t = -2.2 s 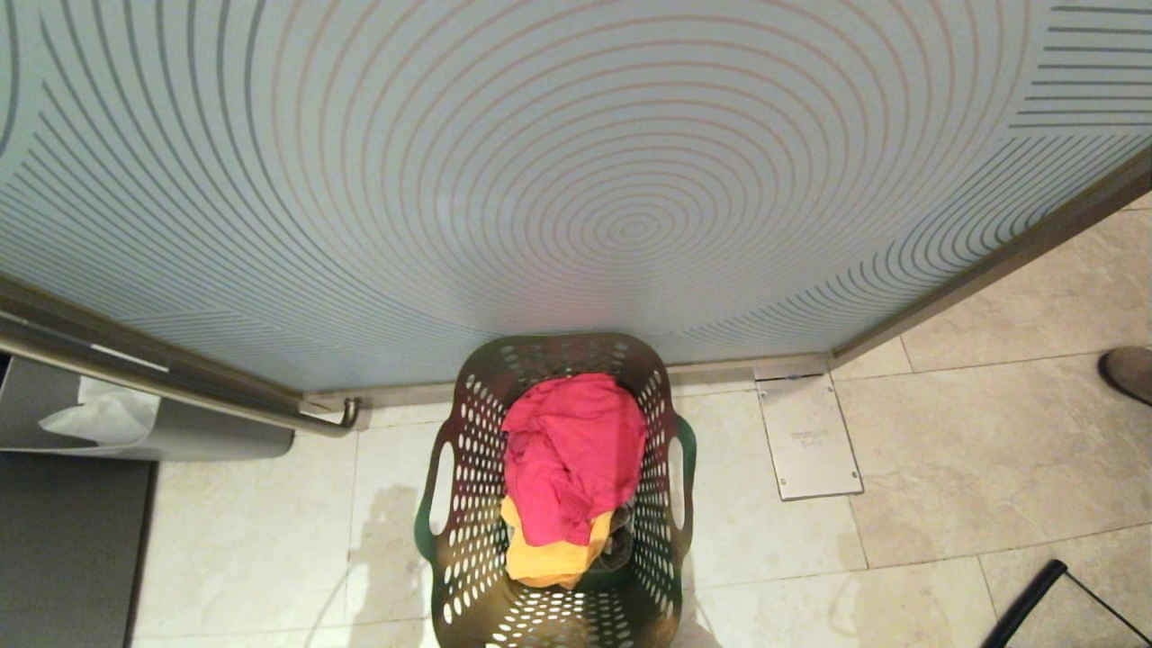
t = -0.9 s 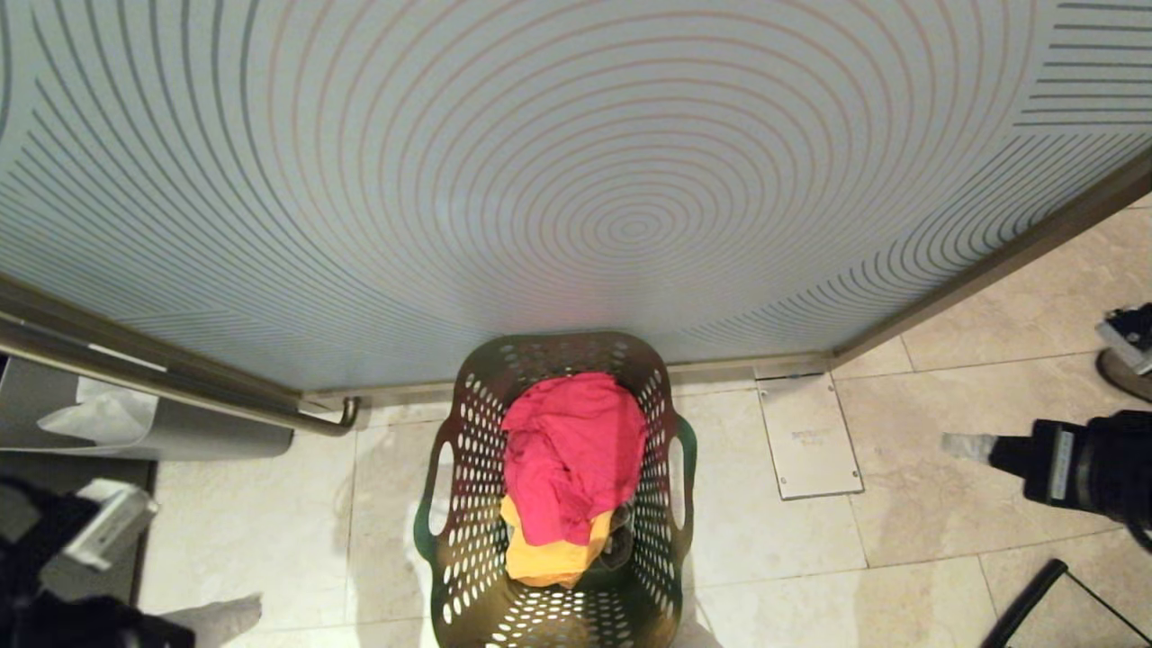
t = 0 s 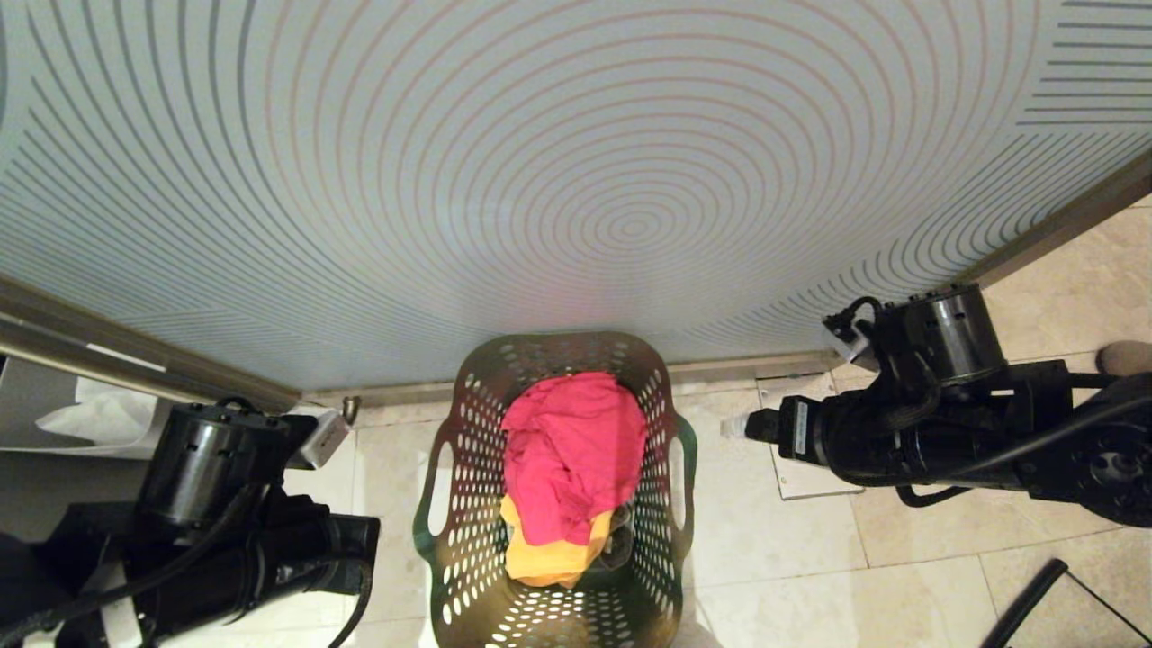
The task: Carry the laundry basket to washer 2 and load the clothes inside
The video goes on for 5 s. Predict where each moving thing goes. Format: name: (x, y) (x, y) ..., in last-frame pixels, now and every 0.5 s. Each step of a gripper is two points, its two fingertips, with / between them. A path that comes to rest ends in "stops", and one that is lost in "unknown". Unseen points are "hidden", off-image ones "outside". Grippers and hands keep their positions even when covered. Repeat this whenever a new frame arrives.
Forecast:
robot's left gripper: (376, 528)/(379, 528) (373, 521)/(376, 521) (352, 518)/(393, 524) (349, 512)/(426, 524) (361, 529)/(445, 544) (382, 531)/(464, 542) (391, 540)/(472, 552) (391, 543)/(472, 555) (408, 527)/(487, 538) (427, 497)/(503, 502) (422, 485)/(501, 501)
robot's right gripper: (726, 423)/(795, 443) (693, 439)/(763, 461) (668, 453)/(740, 474) (665, 453)/(737, 474) (658, 450)/(731, 471) (643, 419)/(711, 442) (625, 410)/(694, 436) (606, 425)/(677, 452) (594, 448)/(664, 473) (594, 462)/(665, 485) (595, 463)/(665, 486)

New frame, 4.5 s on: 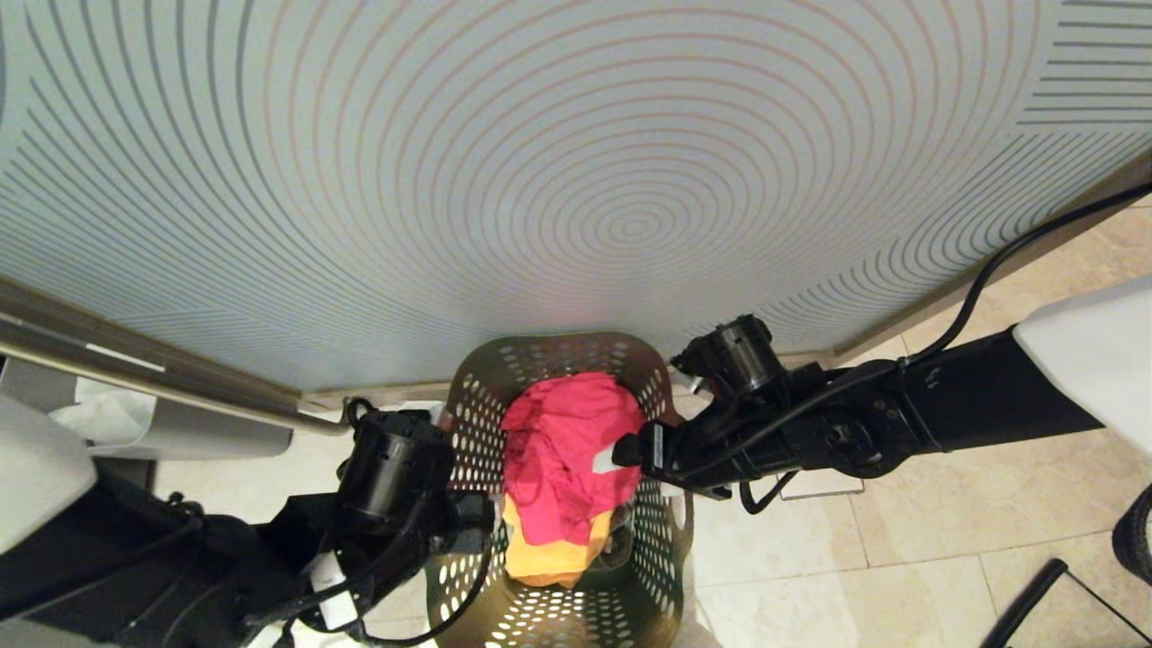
robot's left gripper: (427, 496)/(503, 500) (420, 485)/(500, 501) (415, 470)/(498, 485) (423, 450)/(503, 460) (410, 444)/(489, 453) (389, 453)/(467, 460) (420, 482)/(491, 491) (459, 503)/(525, 507) (467, 506)/(532, 510) (483, 506)/(519, 508) (492, 507)/(504, 507)
robot's right gripper: (594, 462)/(665, 485) (595, 464)/(665, 486) (595, 467)/(665, 489) (595, 467)/(666, 488) (595, 466)/(665, 488) (595, 467)/(666, 488) (591, 460)/(659, 480) (585, 461)/(652, 481) (579, 461)/(639, 478) (598, 470)/(622, 477) (600, 472)/(623, 479)

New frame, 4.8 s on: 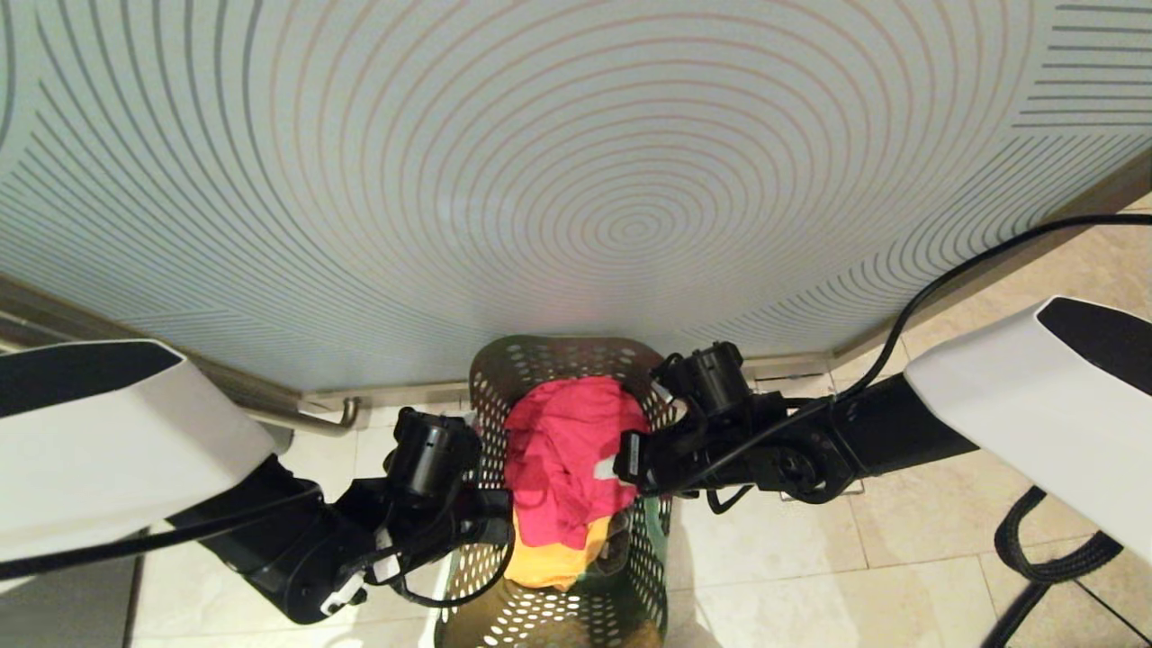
green laundry basket with clothes: (560, 502) (555, 507) (551, 511) (547, 515) (547, 515) (550, 517) (553, 518) (556, 526) (561, 537) (566, 547) (569, 556)
robot's left gripper: (492, 506)/(505, 507) (485, 508)/(497, 509) (463, 514)/(475, 516) (459, 515)/(471, 517) (463, 518)/(475, 521) (465, 517)/(477, 520) (474, 518)/(486, 521) (472, 525)/(484, 527) (477, 528)/(489, 530) (479, 531)/(492, 534) (486, 538)/(498, 541)
robot's right gripper: (599, 471)/(622, 478) (596, 480)/(607, 483) (589, 474)/(596, 476) (595, 480)/(603, 481) (594, 477)/(601, 478) (595, 473)/(602, 474) (589, 471)/(596, 472) (591, 468)/(598, 469) (590, 473)/(598, 474) (592, 481)/(600, 481) (594, 486)/(601, 486)

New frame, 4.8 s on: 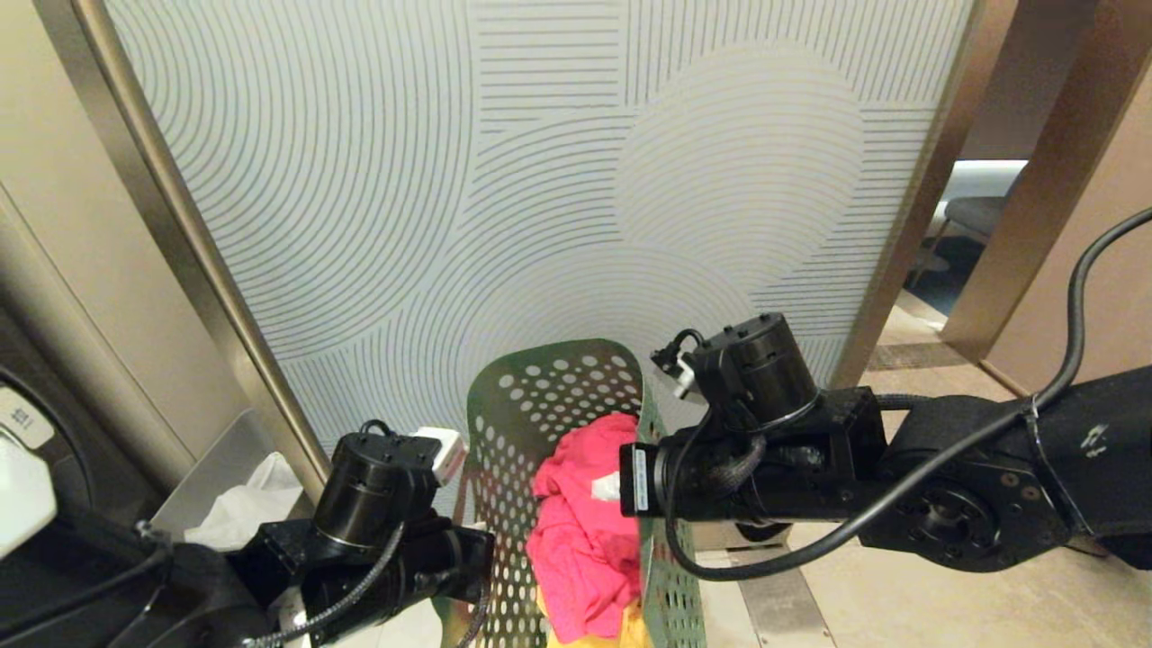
green laundry basket with clothes: (569, 553) (570, 562) (571, 571) (575, 579) (574, 583) (573, 587) (571, 588) (569, 593) (569, 596) (579, 601) (638, 591)
robot's left gripper: (484, 534)/(496, 537) (493, 540)/(505, 543) (498, 540)/(510, 543) (497, 542)/(509, 546) (495, 546)/(507, 550) (492, 547)/(504, 550) (496, 547)/(508, 550) (497, 546)/(509, 549) (507, 538)/(519, 541) (512, 541)/(524, 544) (571, 522)/(582, 525)
robot's right gripper: (592, 481)/(600, 482) (596, 492)/(603, 492) (599, 499)/(606, 499) (601, 504)/(609, 503) (602, 507)/(610, 507) (604, 510)/(611, 510) (605, 514)/(613, 514) (610, 528)/(617, 527) (611, 530)/(618, 529) (624, 531)/(631, 531) (687, 526)/(695, 526)

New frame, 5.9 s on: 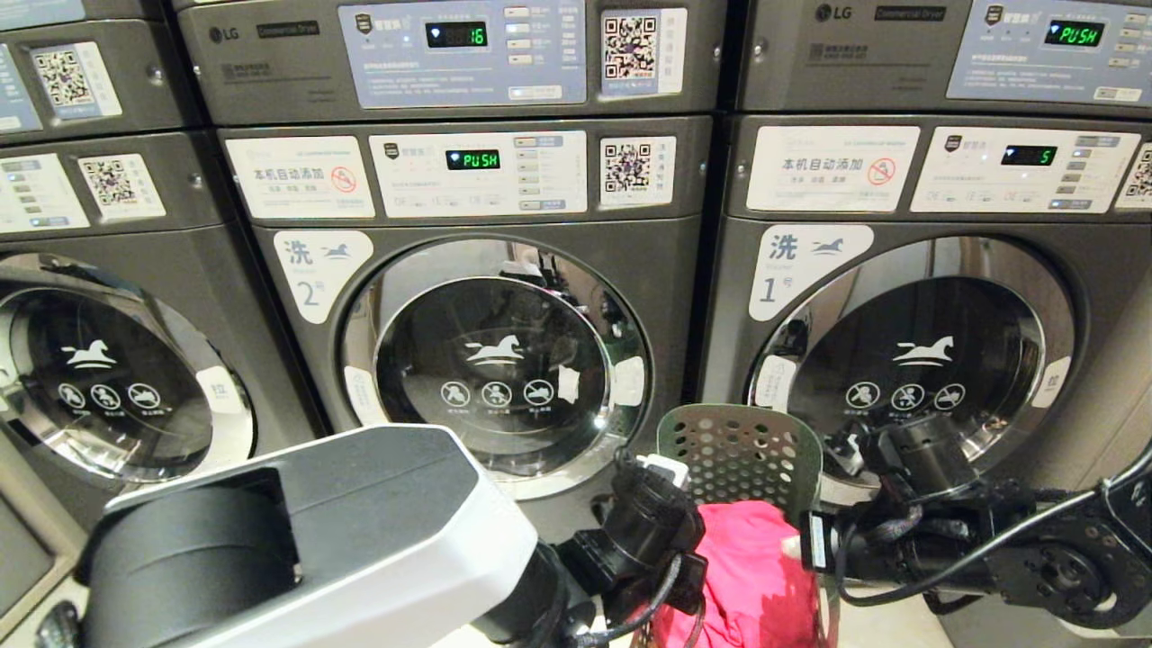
green laundry basket with clothes: (733, 601) (749, 598) (766, 594) (779, 587) (784, 572) (790, 558) (786, 539) (781, 533) (781, 534) (784, 535) (798, 538)
robot's left gripper: (678, 546)/(689, 552) (706, 557)/(718, 563) (723, 541)/(735, 547) (761, 550)/(775, 557) (783, 560)/(797, 567) (783, 542)/(796, 548) (764, 540)/(771, 543) (753, 538)/(759, 541) (741, 540)/(758, 547) (718, 535)/(777, 559) (667, 517)/(740, 545)
robot's right gripper: (785, 539)/(792, 541) (809, 550)/(817, 552) (830, 536)/(837, 538) (857, 526)/(865, 527) (869, 523)/(876, 524) (872, 522)/(879, 523) (852, 515)/(859, 516) (844, 521)/(850, 522) (845, 525)/(851, 526) (853, 535)/(860, 536) (896, 539)/(903, 540)

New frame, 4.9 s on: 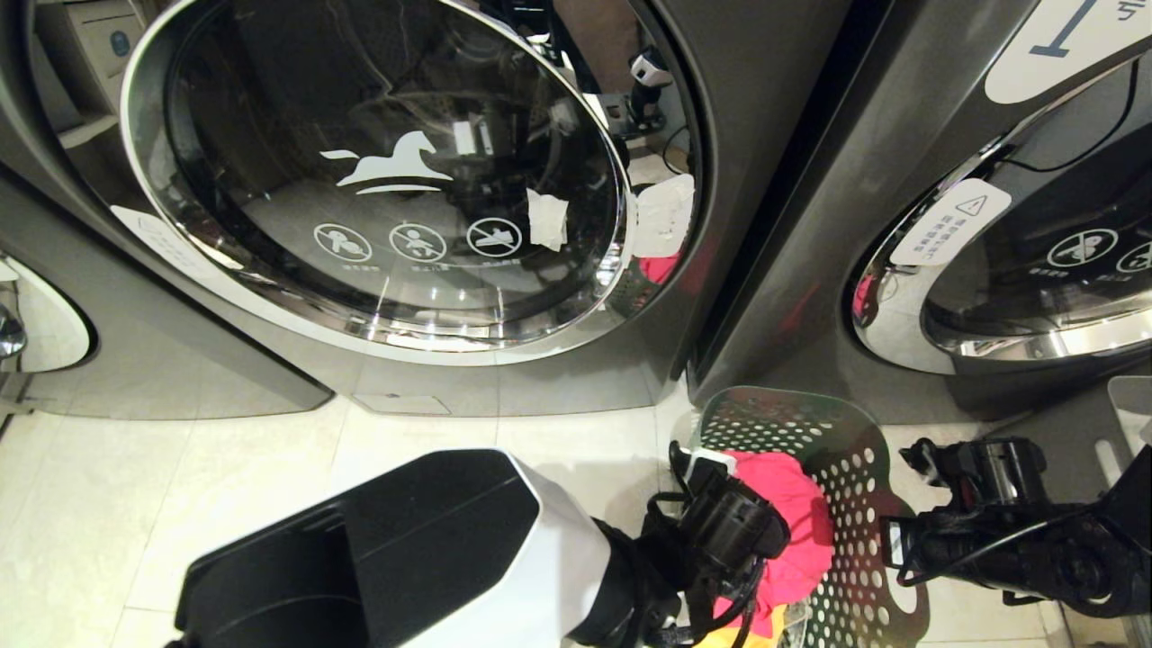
green laundry basket with clothes: (796, 538) (806, 538) (824, 537) (846, 534) (866, 531) stops
robot's left gripper: (680, 526)/(752, 555) (652, 504)/(727, 531) (647, 483)/(726, 506) (647, 480)/(726, 503) (643, 481)/(723, 505) (632, 487)/(714, 513) (605, 501)/(688, 527) (583, 496)/(669, 521) (430, 459)/(496, 463) (190, 512)/(194, 511) outside
robot's right gripper: (883, 539)/(889, 540) (910, 525)/(917, 526) (934, 508)/(941, 508) (969, 508)/(976, 508) (983, 509)/(990, 509) (984, 517)/(992, 518) (962, 526)/(1003, 529) (963, 540)/(1037, 542) (1029, 536)/(1087, 535) (1032, 584)/(1036, 583) outside

